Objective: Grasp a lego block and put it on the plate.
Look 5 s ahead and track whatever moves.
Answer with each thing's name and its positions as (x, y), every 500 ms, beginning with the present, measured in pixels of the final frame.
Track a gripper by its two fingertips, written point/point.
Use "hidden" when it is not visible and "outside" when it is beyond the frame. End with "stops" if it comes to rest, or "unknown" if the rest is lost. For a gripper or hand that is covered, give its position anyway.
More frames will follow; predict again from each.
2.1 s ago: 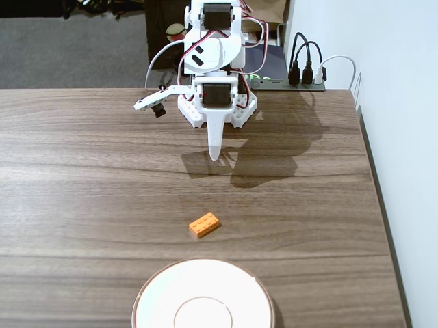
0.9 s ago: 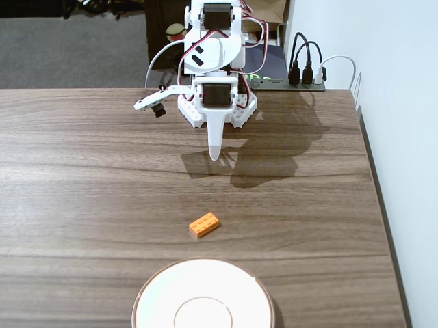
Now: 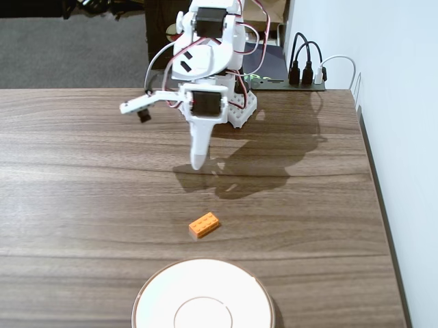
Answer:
orange lego brick: (204, 225) (204, 225) (204, 225) (204, 225) (204, 225) (204, 225) (201, 224) (197, 223) (197, 219) (188, 217) (189, 242)
gripper: (197, 169)/(197, 169) (180, 173)/(180, 173) (169, 185)/(170, 186) (186, 193)/(186, 194) (198, 203)/(212, 218) (195, 210)/(210, 225) (194, 218)/(209, 231) (193, 224)/(199, 229) (194, 223)/(201, 227) (184, 221)/(193, 223) (181, 246)/(190, 247)

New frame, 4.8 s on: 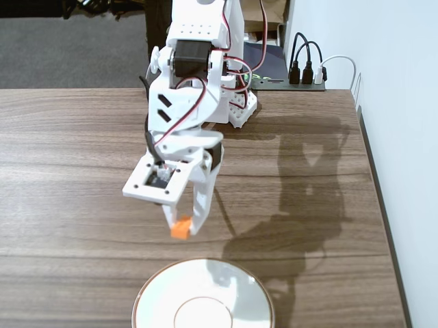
orange lego brick: (181, 227) (199, 259) (208, 274) (202, 307) (200, 314) stops
gripper: (177, 231)/(186, 233) (195, 267)/(205, 269) (206, 282)/(215, 284) (205, 284)/(220, 287) (203, 263)/(218, 267) (205, 211)/(205, 211) (208, 187)/(208, 187) (208, 178)/(208, 178) (211, 171)/(211, 171) (211, 163)/(211, 163) (212, 159)/(212, 159)

